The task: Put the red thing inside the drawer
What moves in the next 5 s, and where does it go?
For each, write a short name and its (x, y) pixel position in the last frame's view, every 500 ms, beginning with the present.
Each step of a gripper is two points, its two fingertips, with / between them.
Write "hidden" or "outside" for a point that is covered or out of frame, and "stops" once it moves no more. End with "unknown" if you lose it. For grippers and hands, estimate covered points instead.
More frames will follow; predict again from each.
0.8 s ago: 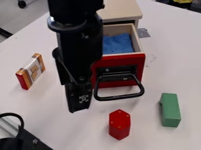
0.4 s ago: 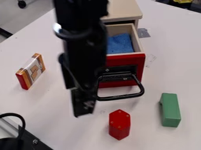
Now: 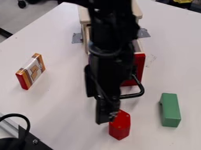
red hexagonal block: (120, 125) (120, 125) (120, 125) (120, 125) (120, 125) (120, 125) (120, 125) (121, 121) (133, 110) (149, 96) (173, 62)
black robot gripper: (93, 96)/(104, 122) (101, 102)/(112, 128) (109, 108)/(120, 134) (111, 111)/(122, 137) (111, 108)/(123, 134) (112, 108)/(125, 133) (113, 109)/(124, 133) (115, 109)/(125, 130) (126, 96)/(138, 118) (139, 80)/(155, 102) (161, 49)/(181, 66)

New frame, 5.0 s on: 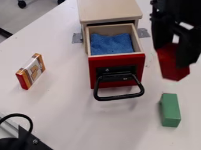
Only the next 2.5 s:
red hexagonal block: (173, 62) (175, 41) (165, 30) (153, 25) (137, 21) (124, 18)
black robot gripper: (161, 49)/(181, 66) (164, 32)/(183, 44) (155, 23)/(173, 32) (143, 18)/(161, 27) (128, 13)/(145, 22) (115, 10)/(132, 18)

